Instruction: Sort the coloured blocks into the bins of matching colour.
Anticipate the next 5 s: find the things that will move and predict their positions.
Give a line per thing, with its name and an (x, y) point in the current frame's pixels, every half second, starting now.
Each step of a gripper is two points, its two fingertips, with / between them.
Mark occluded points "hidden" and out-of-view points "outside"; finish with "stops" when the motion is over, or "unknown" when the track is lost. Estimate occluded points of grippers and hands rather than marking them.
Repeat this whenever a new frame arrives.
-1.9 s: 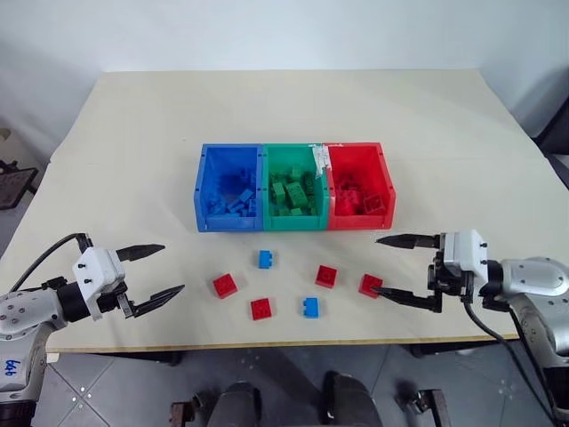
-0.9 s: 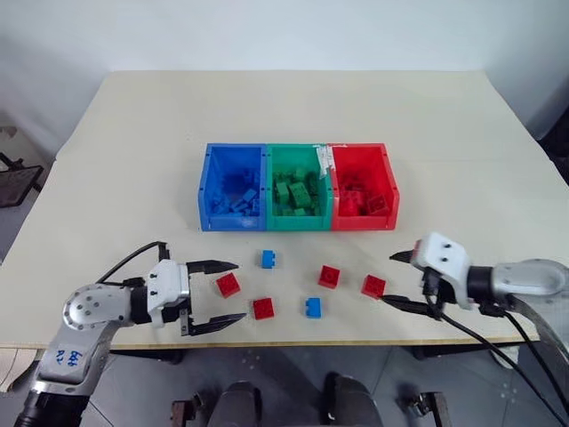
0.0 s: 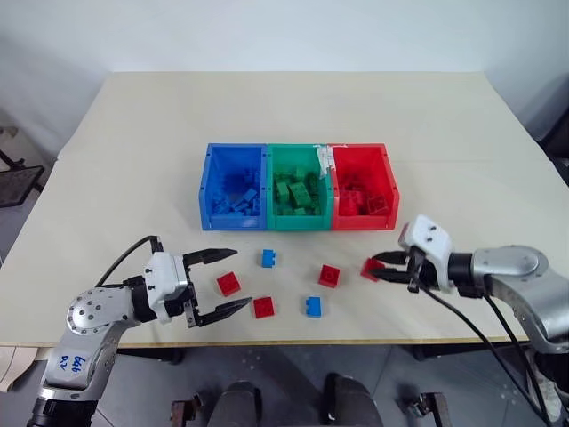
red block: (373, 270) (376, 145) (348, 179) (340, 179) (343, 179) (344, 179) (344, 179) (344, 179) (347, 180) (348, 180) (334, 178)
red block: (329, 277) (326, 277) (328, 277) (323, 276) (325, 276) (332, 252) (343, 215) (355, 178) (358, 179) (359, 179) (346, 177)
blue block: (313, 307) (310, 308) (312, 308) (308, 307) (309, 307) (310, 307) (310, 307) (311, 307) (313, 307) (313, 307) (275, 252)
left gripper: (237, 252)/(252, 298) (205, 226)/(232, 264) (217, 232)/(236, 275) (248, 256)/(257, 303) (228, 261)/(241, 307) (229, 261)/(242, 308) (238, 257)/(249, 305) (246, 254)/(257, 302) (228, 265)/(239, 313) (217, 272)/(230, 318) (196, 263)/(217, 304)
right gripper: (372, 257)/(369, 272) (379, 135)/(366, 146) (400, 181)/(377, 214) (393, 251)/(385, 294) (338, 263)/(332, 288) (349, 258)/(341, 282) (382, 245)/(372, 278) (415, 233)/(404, 274) (351, 277)/(353, 326) (308, 289)/(310, 322) (267, 242)/(265, 267)

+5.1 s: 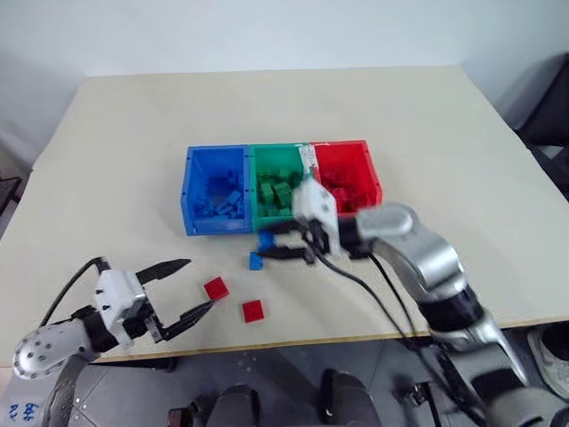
red block: (331, 178) hidden (330, 178) (334, 177) (345, 180) (349, 180) (356, 180) (351, 180) stops
red block: (343, 176) (343, 176) (342, 176) (347, 176) (357, 178) (361, 179) (368, 180) (362, 179) (358, 179) stops
blue block: (266, 238) (218, 189) (217, 189) (221, 188) (233, 185) (236, 184) (246, 182) hidden (233, 185) stops
red block: (252, 311) (253, 312) (252, 312) (255, 311) (262, 309) (267, 301) (331, 209) (354, 187) (356, 183) stops
blue block: (256, 261) (256, 262) (255, 262) (259, 261) (268, 259) (270, 258) (276, 257) (271, 258) stops
red block: (216, 289) (216, 291) (214, 291) (218, 289) hidden hidden (236, 281) (231, 283) stops
left gripper: (191, 261)/(214, 301) (164, 268)/(196, 299) (161, 259)/(188, 292) (204, 264)/(212, 310) (267, 292)/(269, 337) (266, 290)/(270, 311) (328, 193)/(337, 220) (348, 155)/(367, 195) (225, 206)/(241, 246) (231, 231)/(244, 273) (270, 243)/(276, 278)
right gripper: (259, 230)/(256, 254) (216, 163)/(198, 193) (297, 195)/(295, 245) (373, 254)/(372, 302) (370, 269)/(365, 319) (380, 271)/(372, 319) (428, 240)/(399, 275) (432, 228)/(395, 254) (366, 231)/(350, 273) (356, 245)/(347, 289) (372, 257)/(359, 299)

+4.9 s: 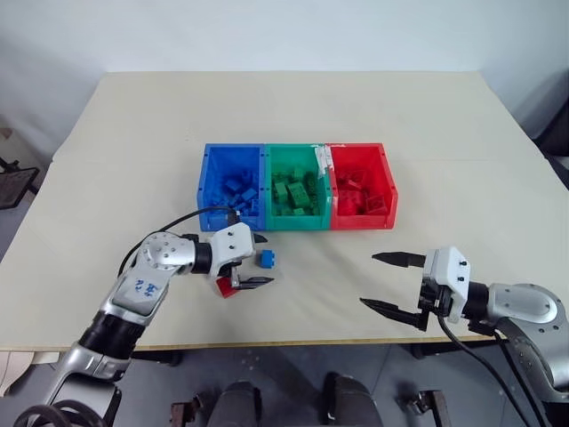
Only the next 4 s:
blue block: (268, 259) (270, 260) (264, 226) (239, 196) (227, 185) (229, 184) (231, 184) (234, 184) (238, 182)
red block: (228, 286) (229, 285) (229, 284) (227, 285) (224, 286) (226, 286) (227, 286) (241, 272) (340, 180)
left gripper: (268, 240)/(275, 279) (280, 253)/(283, 271) (272, 215)/(279, 234) (234, 171)/(258, 194) (152, 185)/(180, 221) (165, 256)/(180, 295) (216, 277)/(230, 307) (231, 269)/(240, 286) (328, 176)/(340, 194)
right gripper: (372, 256)/(359, 299) (375, 259)/(359, 300) (373, 245)/(355, 284) (386, 219)/(357, 253) (357, 221)/(336, 262) (331, 244)/(325, 291) (350, 262)/(348, 309) (363, 269)/(357, 313) (442, 234)/(403, 259)

